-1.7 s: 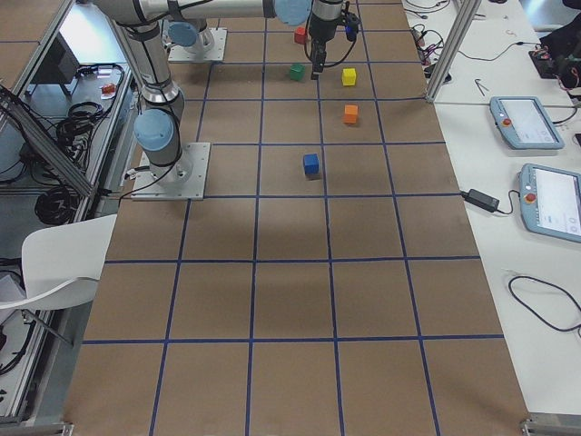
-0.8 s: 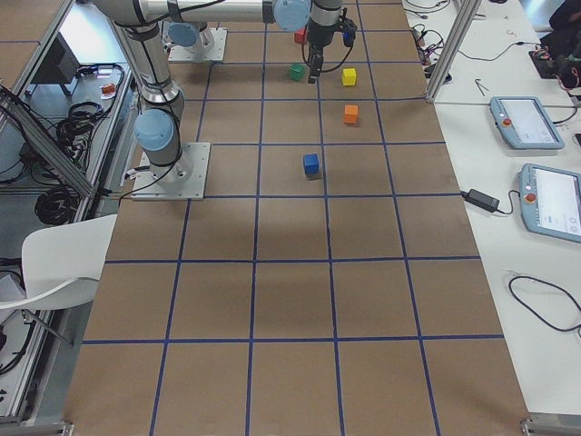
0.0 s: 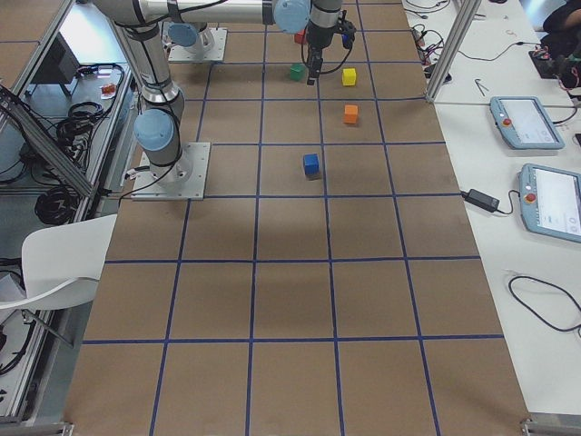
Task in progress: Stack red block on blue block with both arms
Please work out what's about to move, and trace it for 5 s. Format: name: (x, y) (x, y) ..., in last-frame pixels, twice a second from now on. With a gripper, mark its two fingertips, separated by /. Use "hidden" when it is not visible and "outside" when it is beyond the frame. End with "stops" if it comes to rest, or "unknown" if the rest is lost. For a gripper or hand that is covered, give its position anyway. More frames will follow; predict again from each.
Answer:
robot's left gripper: outside outside outside outside/(300, 5) (301, 19)/(295, 28) (301, 28)/(295, 38) (305, 28)/(298, 38) (305, 30)/(300, 38) (308, 27)/(304, 33) (318, 35)/(317, 42) (324, 59)/(325, 66)

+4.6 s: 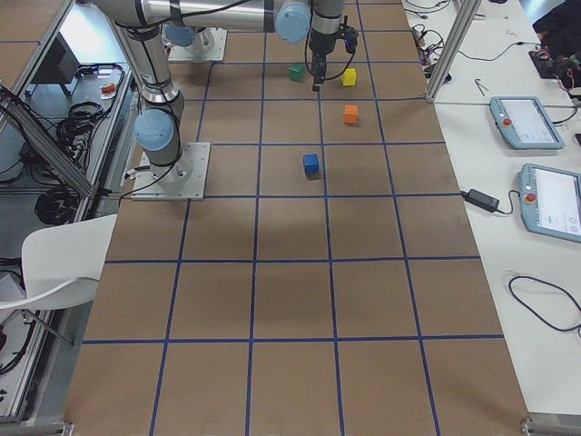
robot's left gripper: (320, 38)/(320, 45) (323, 64)/(324, 72) (323, 83)/(324, 90) (325, 79)/(326, 89) (330, 49)/(331, 60) (327, 6)/(326, 17) outside outside outside stops
robot's right gripper: (314, 73)/(315, 90) (315, 75)/(316, 92) (314, 76)/(316, 93) (314, 76)/(315, 94) (311, 79)/(313, 97) (319, 84)/(320, 101) (327, 80)/(329, 97) (325, 78)/(326, 94) (322, 78)/(323, 94) (321, 81)/(322, 96) (321, 84)/(322, 95)

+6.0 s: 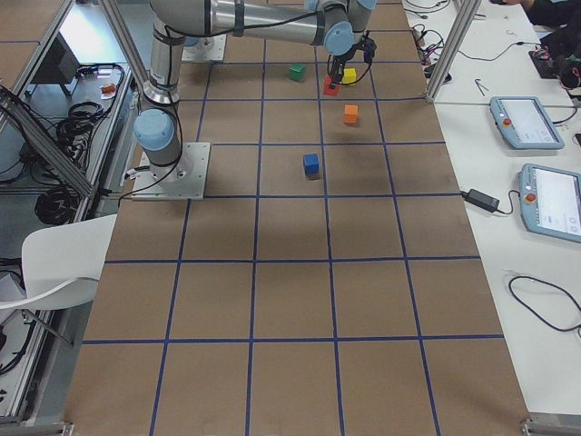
red block: (331, 86) (324, 119) (318, 143) (315, 146) (312, 150) stops
robot's right gripper: (332, 78)/(331, 88) (324, 114)/(325, 125) (316, 137)/(317, 149) (311, 141)/(313, 153) (310, 143)/(311, 154) (311, 144)/(313, 155) (311, 145)/(313, 157) (309, 142)/(312, 160) (314, 133)/(317, 153) (319, 98)/(321, 116) (309, 73)/(311, 91)

